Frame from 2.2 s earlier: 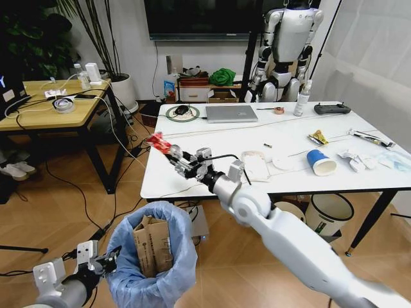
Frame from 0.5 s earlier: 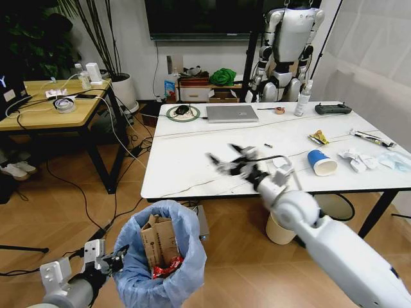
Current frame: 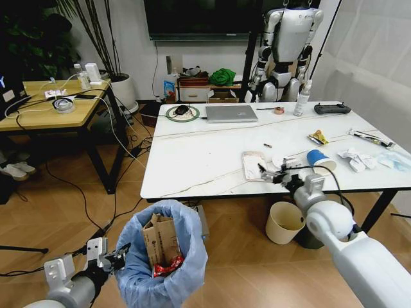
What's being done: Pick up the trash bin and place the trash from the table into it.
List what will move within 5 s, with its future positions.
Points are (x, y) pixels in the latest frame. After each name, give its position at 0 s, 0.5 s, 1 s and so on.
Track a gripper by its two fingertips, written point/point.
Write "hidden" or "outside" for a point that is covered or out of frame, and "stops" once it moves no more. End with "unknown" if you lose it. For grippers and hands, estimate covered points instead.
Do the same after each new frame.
trash bin with blue liner: (161, 255) (156, 255) (155, 254) (155, 254) (155, 254) (157, 255) (156, 256) (150, 255) stops
brown cardboard piece: (162, 244) (157, 244) (155, 243) (155, 242) (156, 242) (157, 244) (156, 246) (151, 244) stops
red snack wrapper: (168, 267) (164, 267) (162, 265) (162, 265) (163, 265) (165, 267) (163, 269) (158, 266) (155, 264) stops
flat white plastic package: (256, 166) (256, 166) (257, 166) (258, 165) (255, 161) (214, 162) (144, 191) (128, 213) (132, 221) (125, 236) (132, 242)
robot's left gripper: (128, 245)/(129, 245) (124, 245)/(124, 245) (123, 245)/(123, 245) (123, 244)/(123, 244) (123, 244)/(123, 244) (126, 247)/(126, 247) (122, 249)/(122, 249) (114, 247)/(114, 247) stops
robot's right gripper: (281, 161)/(259, 166) (268, 168)/(249, 177) (272, 164)/(253, 172) (266, 168)/(257, 171) (263, 168)/(263, 168) (225, 157)/(225, 157) (148, 202)/(148, 203) (158, 213)/(158, 213) (153, 225)/(153, 225) (146, 241)/(146, 241) (147, 231)/(142, 244)

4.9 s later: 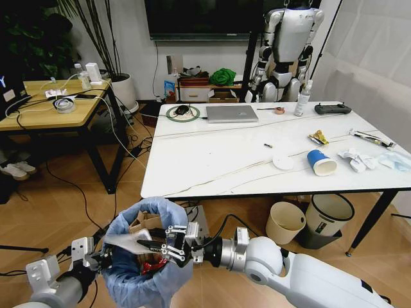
trash bin with blue liner: (148, 254) (150, 251) (152, 249) (153, 246) (157, 248) (161, 250) (162, 252) (163, 253) (161, 257) (155, 259) (152, 257)
brown cardboard piece: (148, 243) (150, 240) (153, 237) (155, 234) (159, 236) (162, 239) (163, 241) (164, 242) (163, 245) (157, 249) (153, 247)
red snack wrapper: (155, 264) (157, 262) (158, 259) (160, 257) (163, 259) (166, 261) (167, 264) (168, 266) (166, 270) (159, 276) (157, 274)
flat white plastic package: (131, 243) (138, 241) (146, 240) (153, 239) (156, 242) (159, 244) (160, 247) (161, 249) (160, 253) (154, 259) (151, 257)
blue paper cup: (321, 162) (321, 162) (321, 162) (321, 162) (321, 162) (319, 163) (300, 165) (262, 164) stops
white cup lid: (283, 162) (283, 162) (283, 162) (283, 162) (283, 162) (281, 163) (261, 164) (225, 164) stops
small black battery: (268, 146) (268, 146) (268, 146) (268, 146) (268, 146) (266, 146) (249, 147) (216, 146) stops
robot's left gripper: (115, 244)/(115, 244) (115, 245)/(115, 245) (117, 244)/(117, 244) (123, 236)/(123, 236) (125, 231)/(125, 231) (130, 239)/(130, 239) (131, 241)/(131, 241) (132, 242)/(132, 242) (130, 246)/(130, 246) (122, 251)/(122, 251) (119, 250)/(119, 250)
robot's right gripper: (146, 233)/(142, 242) (150, 216)/(139, 245) (199, 152)/(181, 169) (292, 153)/(272, 159) (330, 184)/(306, 186) (329, 199)/(306, 198) (328, 199)/(305, 199) (327, 199)/(305, 199) (329, 180)/(303, 182) (292, 167)/(272, 172) (289, 167)/(270, 171)

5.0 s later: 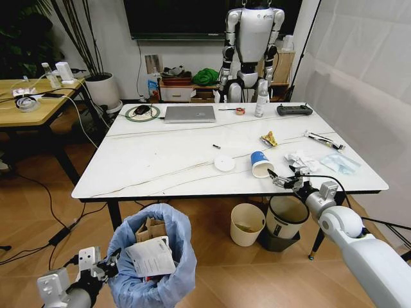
brown cardboard piece: (153, 247) (153, 247) (158, 248) (161, 247) (161, 246) (160, 247) (159, 247) (157, 255) (157, 255) (157, 252) (155, 251)
blue paper cup: (262, 164) (262, 164) (260, 162) (208, 178) (163, 232) (160, 245) (157, 265) (153, 272) (154, 274) (156, 271) (156, 269)
robot's left gripper: (119, 250)/(119, 250) (119, 250)/(119, 250) (124, 250)/(125, 250) (128, 249)/(128, 249) (128, 251)/(128, 251) (127, 251)/(127, 251) (127, 249)/(127, 249) (124, 252)/(124, 252) (121, 258)/(121, 258) stops
robot's right gripper: (289, 167)/(270, 171) (278, 167)/(270, 169) (270, 163)/(270, 163) (219, 178)/(219, 178) (180, 226)/(180, 226) (180, 232)/(180, 232) (188, 220)/(183, 238) (220, 169)/(207, 191) (231, 164)/(216, 180) (254, 163)/(236, 166) (248, 162)/(230, 162)

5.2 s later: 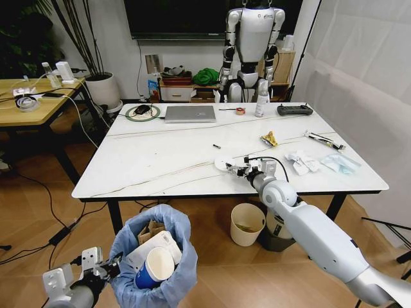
white cup lid: (225, 164) (225, 163) (227, 161) (228, 161) (215, 162) (162, 188) (131, 218) (125, 225) (129, 251) (132, 256) (134, 255)
robot's right gripper: (246, 164)/(228, 164) (238, 164)/(228, 165) (234, 163)/(233, 163) (237, 159)/(237, 159) (228, 159)/(228, 159) (171, 178)/(171, 178) (132, 212)/(132, 212) (137, 214)/(136, 215) (146, 199)/(136, 214) (228, 149)/(209, 155) (270, 159)/(252, 161)

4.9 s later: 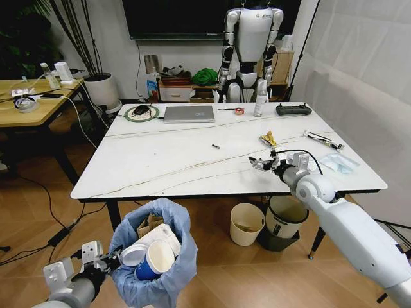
small black battery: (263, 162) (263, 162) (263, 162) (260, 161) (218, 178) (153, 206) hidden hidden hidden hidden hidden
robot's right gripper: (269, 155)/(251, 157) (272, 162)/(254, 164) (268, 163)/(260, 164) (263, 165)/(263, 165) (216, 161)/(216, 161) (157, 208)/(157, 208) (153, 216)/(149, 224) (202, 152)/(187, 160) (215, 138)/(197, 143) (226, 142)/(210, 147) (226, 145)/(214, 149)

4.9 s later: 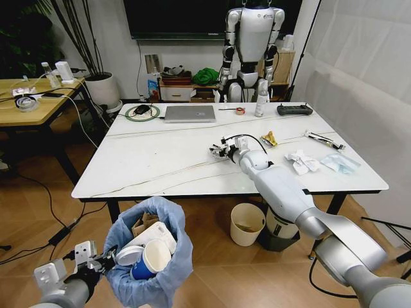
brown cardboard piece: (149, 242) (149, 241) (149, 241) (149, 241) (148, 240) (149, 237) (152, 237) (155, 240) (156, 243) stops
flat white plastic package: (150, 244) (150, 244) (150, 244) (149, 244) (149, 243) (150, 240) (152, 239) (155, 243) (157, 246) stops
white cup lid: (130, 255) (130, 255) (130, 255) (129, 255) (130, 253) (131, 249) (133, 248) (136, 251) (137, 254) stops
small black battery: (216, 146) (216, 146) (209, 143) (155, 187) (132, 221) (134, 228) hidden hidden hidden hidden hidden
robot's left gripper: (116, 247)/(116, 247) (116, 246)/(116, 246) (116, 246)/(116, 246) (115, 246)/(115, 246) (115, 245)/(115, 245) (116, 244)/(116, 244) (120, 236)/(120, 236) (122, 243)/(122, 243) (123, 247)/(124, 247) stops
robot's right gripper: (226, 145)/(213, 149) (222, 147)/(217, 149) (210, 145)/(210, 145) (150, 207)/(150, 207) (148, 211)/(145, 216) (185, 170)/(171, 181) (269, 155)/(250, 161) (307, 173)/(286, 176) (321, 193)/(299, 193) (318, 196)/(297, 195) (319, 197)/(298, 195)

